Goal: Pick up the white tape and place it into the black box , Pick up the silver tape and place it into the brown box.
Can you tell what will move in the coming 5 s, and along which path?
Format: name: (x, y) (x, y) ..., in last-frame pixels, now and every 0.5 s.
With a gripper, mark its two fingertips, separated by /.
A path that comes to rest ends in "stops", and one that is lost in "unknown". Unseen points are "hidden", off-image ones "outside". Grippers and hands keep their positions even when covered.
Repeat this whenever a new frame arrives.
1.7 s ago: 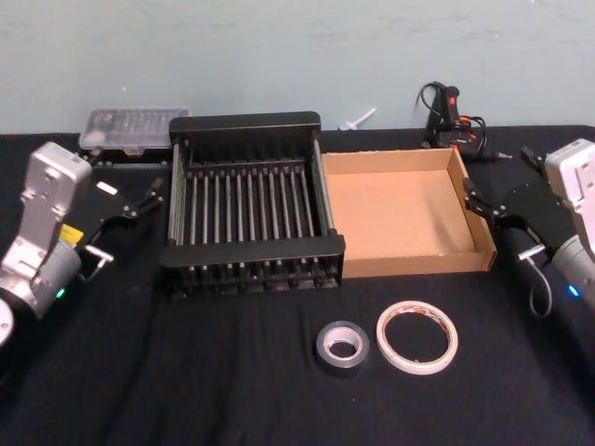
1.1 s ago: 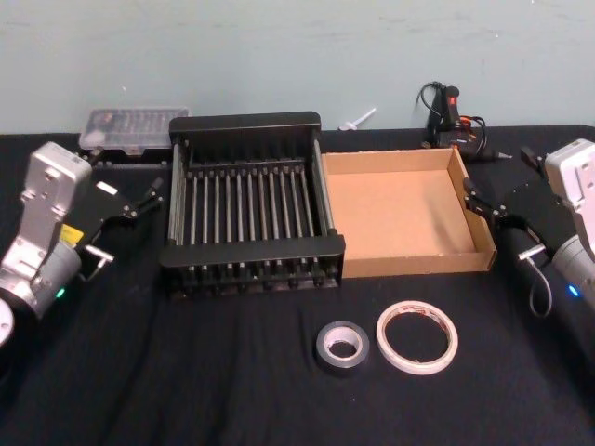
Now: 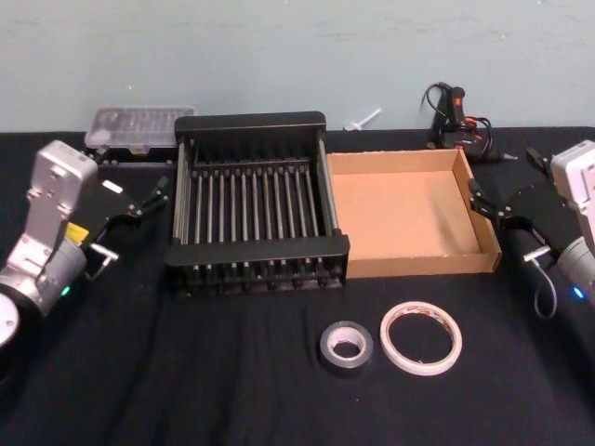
robot's right gripper: (472, 180)/(526, 153) (472, 180)/(526, 153) (472, 180)/(526, 153) (469, 180)/(523, 153) (455, 204)/(508, 176) (446, 258)/(497, 228) (435, 306)/(483, 277) (430, 329)/(475, 300) (426, 334)/(471, 305) (422, 327)/(466, 298) (420, 327)/(464, 298)

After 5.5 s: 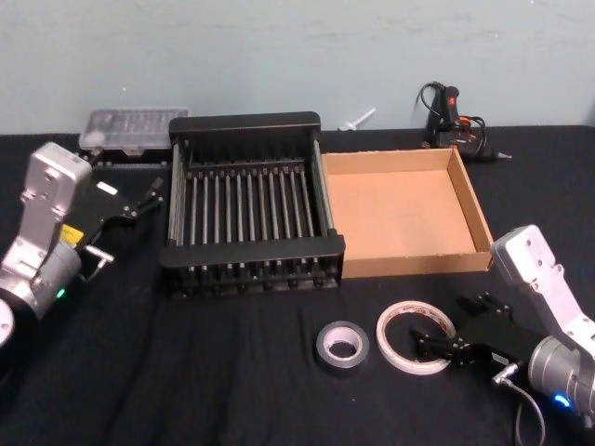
white tape roll: (418, 337) (418, 337) (419, 337) (422, 337) (424, 337) (443, 300) (457, 241) (431, 190) (373, 159) (308, 137) (266, 154)
robot's right gripper: (420, 329)/(464, 300) (422, 327)/(461, 301) (432, 320)/(452, 307) (442, 316)/(447, 313) (442, 315)/(447, 311) (462, 280)/(467, 277) (487, 217)/(492, 215) (458, 166)/(464, 163) (398, 124)/(403, 121) (327, 112)/(332, 108) (289, 131)/(294, 127)

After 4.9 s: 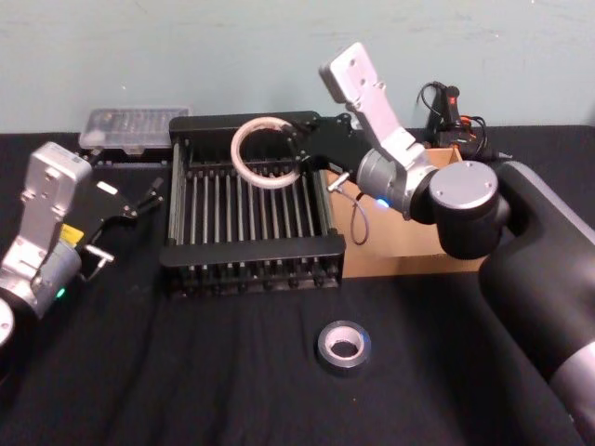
white tape roll: (267, 152) (264, 163) (267, 177) (272, 191) (275, 202) stops
robot's right gripper: (292, 127)/(297, 124) (288, 139)/(292, 135) (280, 142)/(297, 128) (271, 149)/(307, 121) (283, 149)/(326, 117) (338, 148)/(384, 118) (380, 185)/(427, 154) (382, 251)/(427, 219) (361, 297)/(402, 263) (345, 319)/(384, 283) (342, 332)/(379, 293)

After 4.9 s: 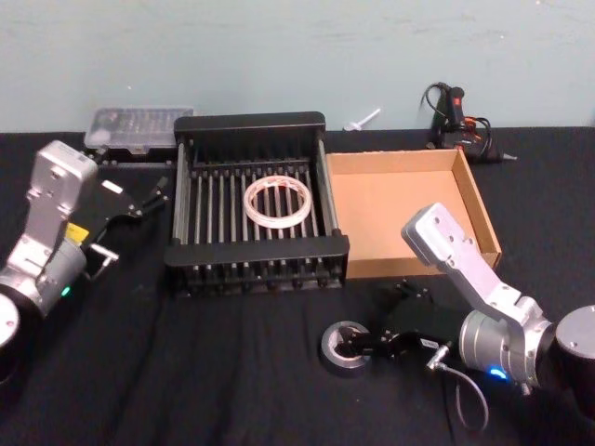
silver tape roll: (345, 348) (345, 348) (345, 348) (346, 346) (350, 340) (348, 336) (363, 302) (390, 242) (403, 195) (397, 178) (390, 181)
robot's right gripper: (342, 329)/(380, 291) (340, 336)/(377, 297) (339, 337)/(376, 298) (344, 330)/(370, 303) (355, 321)/(363, 312) (356, 319)/(362, 313) (371, 286)/(377, 279) (409, 222)/(416, 217) (421, 172)/(429, 168) (408, 161)/(415, 158) (402, 167)/(409, 164)

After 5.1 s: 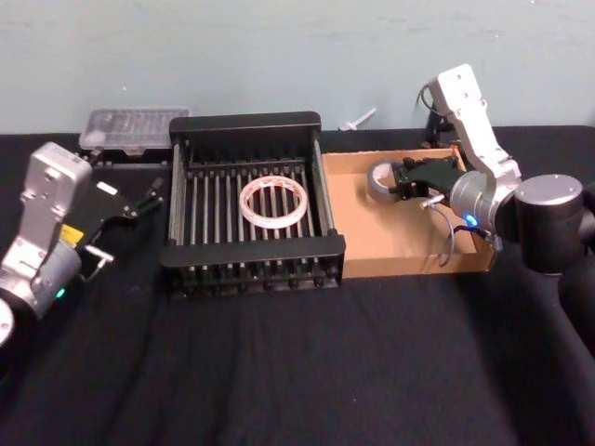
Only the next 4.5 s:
silver tape roll: (389, 181) (391, 197) stops
robot's right gripper: (402, 167)/(409, 164) (394, 169)/(415, 161) (383, 174)/(426, 157) (382, 174)/(427, 157) (391, 155)/(439, 138) (429, 152)/(482, 134) (436, 160)/(490, 142) stops

